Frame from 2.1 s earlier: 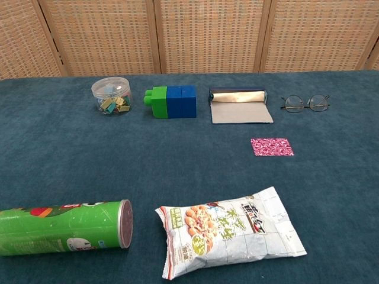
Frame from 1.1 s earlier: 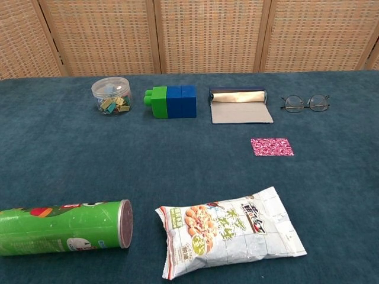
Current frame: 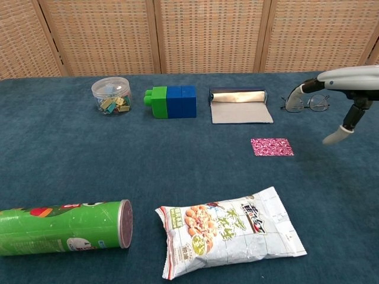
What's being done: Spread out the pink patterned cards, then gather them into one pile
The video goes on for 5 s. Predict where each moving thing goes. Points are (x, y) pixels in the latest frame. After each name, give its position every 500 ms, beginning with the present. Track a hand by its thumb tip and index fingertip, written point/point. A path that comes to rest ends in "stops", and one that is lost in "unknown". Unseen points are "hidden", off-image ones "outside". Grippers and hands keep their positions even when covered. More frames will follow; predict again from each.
pink patterned card: (272, 147) (272, 147) (272, 147) (272, 147) (280, 147) (292, 149) (298, 149) (298, 149) (305, 149) (315, 148) (319, 148)
robot hand: (324, 142)/(288, 109) (314, 160)/(277, 132) (309, 172)/(270, 146) (308, 172)/(269, 146) (318, 172)/(281, 149) (339, 171)/(302, 150) (344, 167)/(308, 146) (336, 168)/(301, 146) (337, 172)/(302, 152) (351, 168)/(318, 149) (362, 162)/(329, 144)

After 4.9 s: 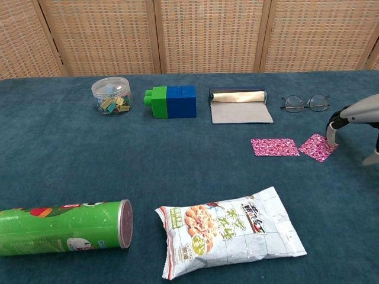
pink patterned card: (319, 148) (319, 148) (319, 148) (330, 148) (335, 149) stops
pink patterned card: (278, 147) (278, 147) (278, 147) (278, 147) (278, 147) (278, 147) (278, 147) (278, 148) (286, 158) (292, 172) (293, 175)
robot hand: (364, 163)/(332, 146) (351, 155)/(320, 136) (354, 161)/(322, 143) (372, 163)/(342, 145) (365, 163)/(333, 143) (331, 170)/(297, 150) (320, 165)/(290, 147) (322, 168)/(290, 150) (334, 179)/(299, 160) (345, 192)/(305, 171) (327, 170)/(297, 150)

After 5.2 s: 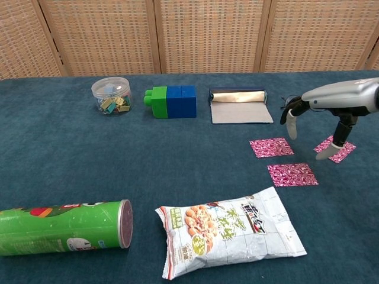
robot hand: (317, 158)/(293, 138) (296, 151)/(279, 131) (285, 148)/(272, 131) (282, 149)/(270, 132) (284, 152)/(271, 134) (284, 154)/(272, 136) stops

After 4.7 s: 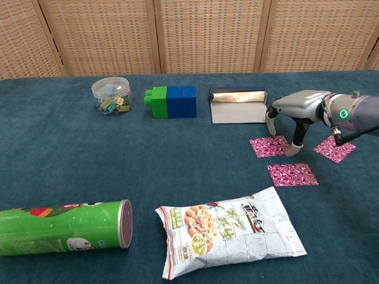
pink patterned card: (271, 146) (271, 147) (271, 147) (272, 147) (275, 139) (290, 131) (324, 130) (338, 136) (335, 141) (333, 144) (332, 146)
robot hand: (286, 155)/(274, 135) (287, 156)/(274, 135) (287, 156)/(274, 136) (286, 157)/(277, 137) (289, 147)/(279, 129) (305, 139)/(294, 122) (339, 138)/(328, 120) (355, 145)/(342, 126) (353, 149)/(337, 129) (352, 148)/(334, 128) (347, 153)/(326, 131)

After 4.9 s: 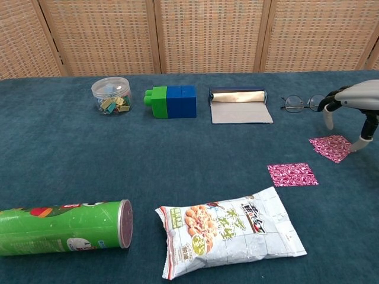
pink patterned card: (293, 175) (293, 175) (293, 175) (293, 175) (291, 175) (289, 171) (287, 168) stops
robot hand: (351, 150)/(330, 128) (333, 168)/(310, 143) (322, 183)/(296, 157) (317, 188)/(291, 160) (312, 185)/(288, 157) (308, 180)/(285, 152) (306, 176)/(283, 149) (308, 180)/(285, 153) stops

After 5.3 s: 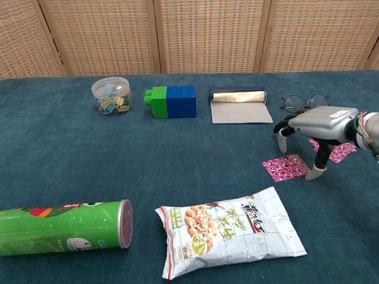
pink patterned card: (287, 168) (287, 168) (287, 168) (287, 168) (287, 168) (287, 168) (287, 168) (289, 160) (295, 145) (311, 133) (326, 135)
robot hand: (306, 179)/(284, 152) (306, 179)/(284, 153) (305, 176)/(285, 150) (306, 178)/(285, 153) (306, 178)/(287, 154) (305, 179)/(287, 155) (305, 178)/(288, 155) (306, 168)/(289, 147) (311, 151)/(296, 134) (328, 139)/(313, 123) (343, 141)/(327, 125)

